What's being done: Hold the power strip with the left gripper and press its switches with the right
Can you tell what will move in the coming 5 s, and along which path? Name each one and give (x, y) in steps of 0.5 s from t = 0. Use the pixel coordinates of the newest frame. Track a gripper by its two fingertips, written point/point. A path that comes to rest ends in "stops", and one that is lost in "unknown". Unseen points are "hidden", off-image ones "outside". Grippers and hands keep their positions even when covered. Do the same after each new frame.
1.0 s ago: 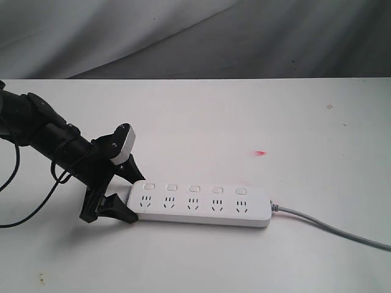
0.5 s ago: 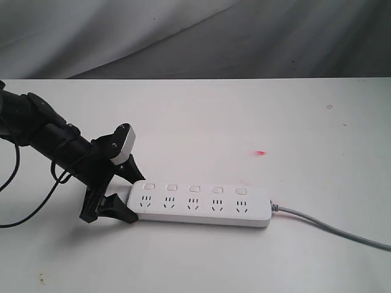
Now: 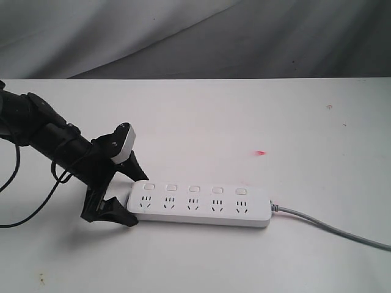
robot's left gripper: (146, 183)/(137, 224) (145, 131)/(137, 181) (122, 60)/(122, 66) outside outside outside outside outside outside outside outside

